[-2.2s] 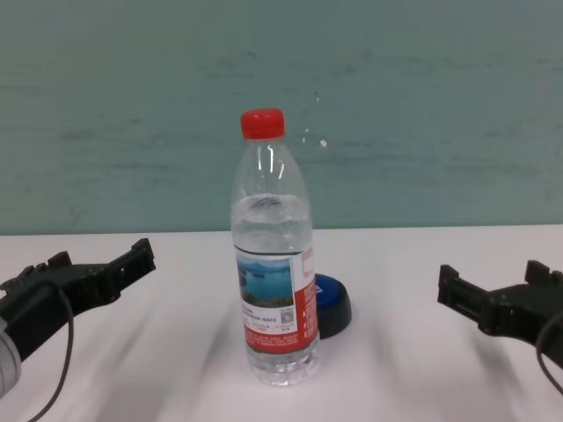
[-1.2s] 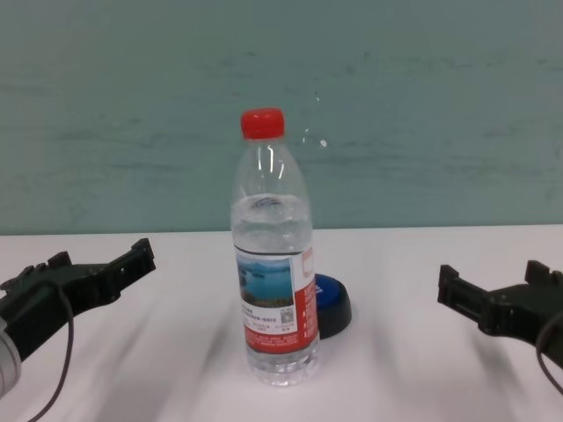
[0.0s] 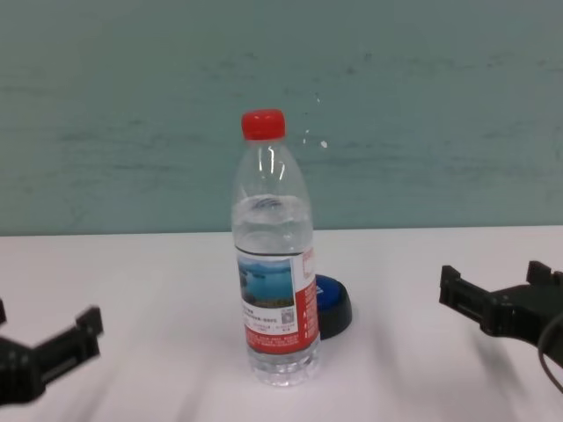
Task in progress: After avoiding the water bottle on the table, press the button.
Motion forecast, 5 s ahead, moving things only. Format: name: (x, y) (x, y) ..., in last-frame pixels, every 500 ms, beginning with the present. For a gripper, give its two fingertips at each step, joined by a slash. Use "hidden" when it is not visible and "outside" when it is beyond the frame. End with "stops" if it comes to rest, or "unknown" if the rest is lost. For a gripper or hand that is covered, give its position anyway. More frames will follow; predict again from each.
robot's left gripper: outside/(89, 305) (59, 282)/(146, 325) (108, 273)/(186, 320) (142, 269)/(216, 316) (153, 270)/(227, 317) (151, 270)/(224, 317) (103, 277)/(182, 324) (23, 280)/(109, 332) outside/(53, 312) outside/(60, 288) (48, 239)/(112, 274)

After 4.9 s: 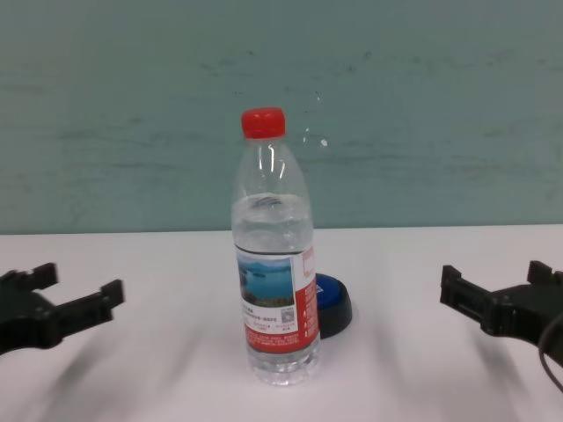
robot's left gripper: (37, 243)/(102, 278) (87, 219)/(147, 253) (132, 200)/(189, 233) (164, 194)/(219, 227) (179, 193)/(234, 226) (175, 192)/(231, 225) (138, 187)/(198, 218) (63, 185)/(134, 214) (28, 202)/(109, 231) (36, 236)/(124, 264) (56, 285)/(146, 318)

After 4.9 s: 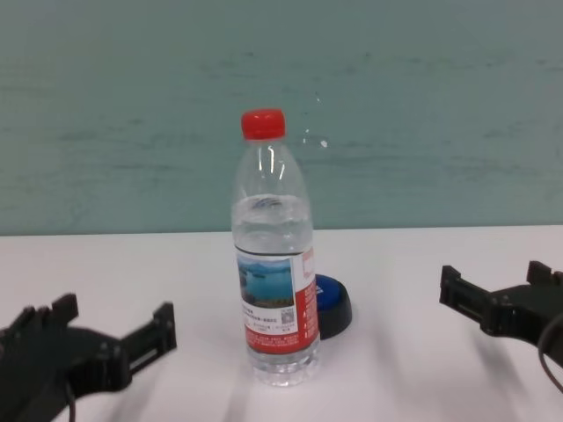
robot's left gripper: (55, 278)/(145, 310) (55, 295)/(146, 330) (50, 284)/(141, 319) stops
robot's right gripper: (444, 263)/(524, 263) (444, 263)/(524, 263) (444, 263)/(524, 263) (444, 263)/(524, 263) (444, 263)/(524, 263) (442, 261)/(523, 260) (429, 250)/(508, 248) (410, 259)/(485, 253) (422, 278)/(491, 265) (424, 286)/(488, 272) (420, 291)/(485, 277)

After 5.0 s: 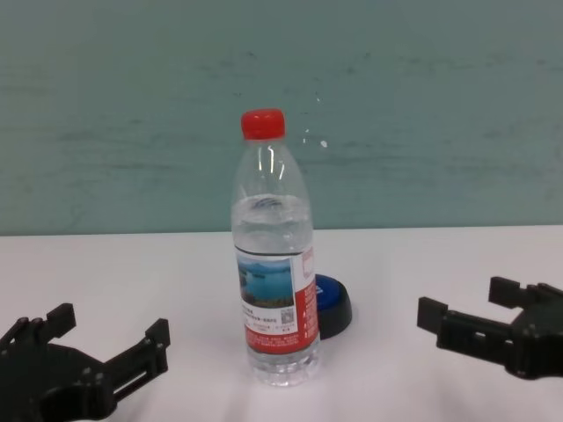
robot's right gripper: (420, 291)/(485, 277) (432, 282)/(494, 268) (455, 264)/(513, 249) (455, 251)/(509, 234) (429, 234)/(480, 217) (399, 222)/(448, 205) (382, 218)/(429, 201) (367, 217)/(414, 200) (351, 219)/(396, 203) (342, 222)/(386, 206) (340, 225)/(383, 210)

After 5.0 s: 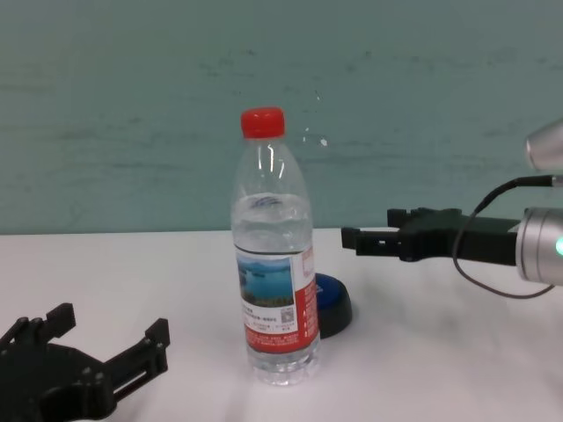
robot's right gripper: (340, 225)/(383, 210) (341, 230)/(384, 215) (339, 241)/(381, 226) (337, 248)/(379, 234) (331, 248)/(372, 234) (319, 245)/(359, 232) (311, 258)/(350, 244) (307, 270)/(347, 256) (309, 253)/(349, 237) (308, 228)/(351, 211) (335, 224)/(379, 207)

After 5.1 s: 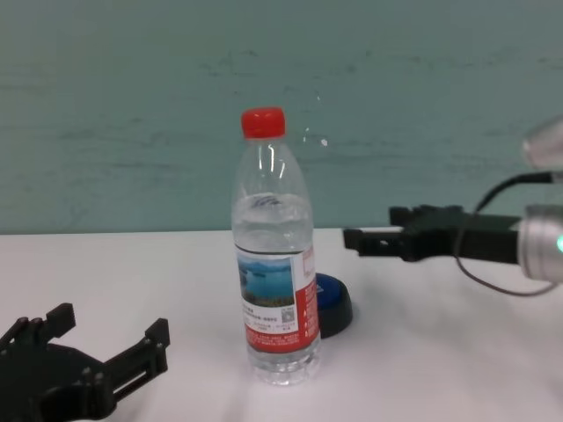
robot's right gripper: (344, 225)/(388, 207) (386, 224)/(434, 205) (406, 223)/(461, 204) (418, 229)/(480, 214) (406, 258)/(471, 241) (394, 283)/(459, 264) (396, 286)/(461, 265) (396, 293)/(463, 265) (413, 297)/(482, 271) (456, 286)/(530, 267) (477, 292)/(553, 276)

